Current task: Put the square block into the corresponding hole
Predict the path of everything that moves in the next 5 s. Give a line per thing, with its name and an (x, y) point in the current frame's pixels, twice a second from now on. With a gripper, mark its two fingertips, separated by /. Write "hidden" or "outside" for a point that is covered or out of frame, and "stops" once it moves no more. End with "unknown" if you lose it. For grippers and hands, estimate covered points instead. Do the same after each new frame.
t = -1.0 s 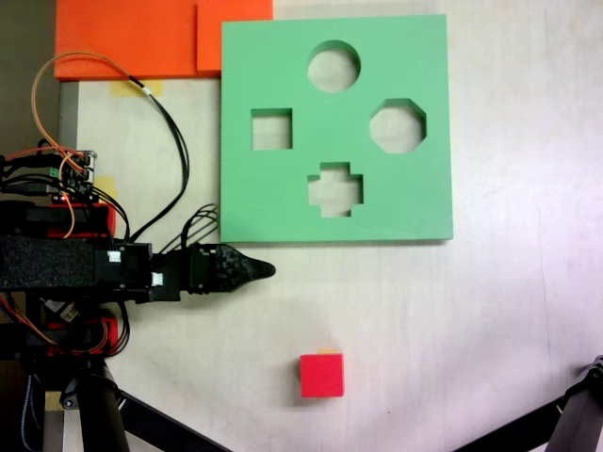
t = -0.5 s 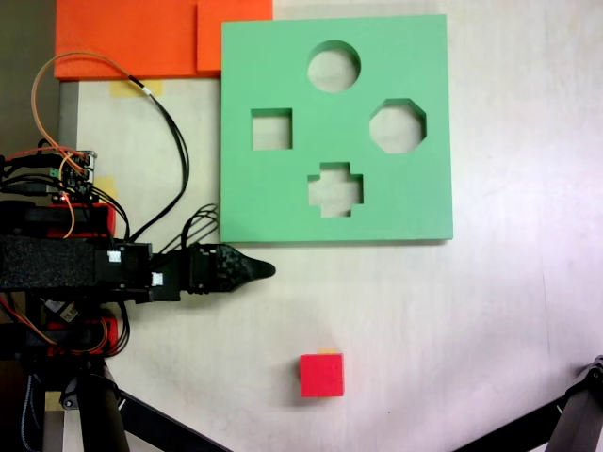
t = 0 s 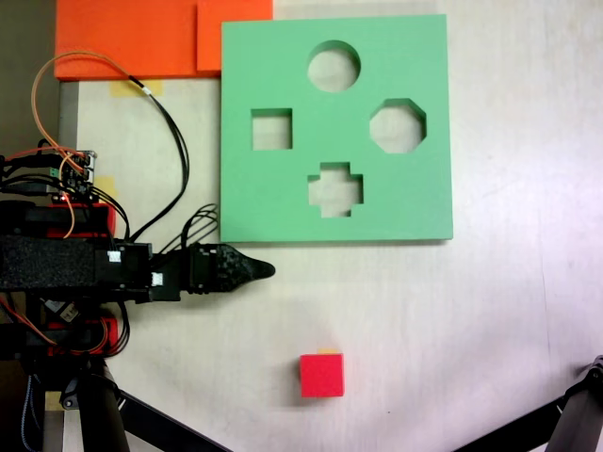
red square block: (322, 375) (322, 375) (322, 375) (322, 375) (322, 375) (322, 375) (322, 374) (322, 369) (320, 358) (313, 337) (294, 255)
black robot gripper: (272, 269)/(274, 271) (244, 314)/(253, 347) (223, 291)/(217, 342) (248, 286)/(239, 352) (293, 314)/(289, 382) (314, 334)/(309, 400) (324, 348)/(319, 407) (324, 349)/(319, 397) (321, 339)/(318, 381) (314, 317)/(310, 359) (294, 232)/(289, 276)

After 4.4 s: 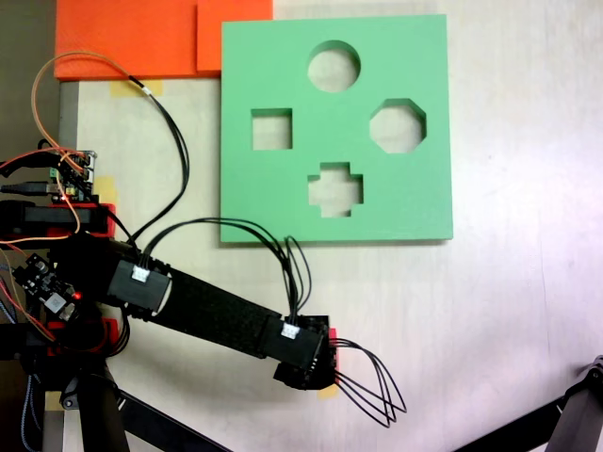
red square block: (317, 353) (298, 271) (280, 189) (265, 123) (265, 121) (265, 120) (266, 119) (267, 122) stops
black robot gripper: (318, 333)/(314, 376) (298, 249)/(293, 293) (278, 165)/(273, 210) (263, 98)/(256, 143) (264, 96)/(257, 141) (265, 94)/(258, 139) (266, 94)/(259, 139) (269, 98)/(259, 147) (274, 113)/(259, 176) (280, 179)/(273, 218) (286, 246)/(287, 259)

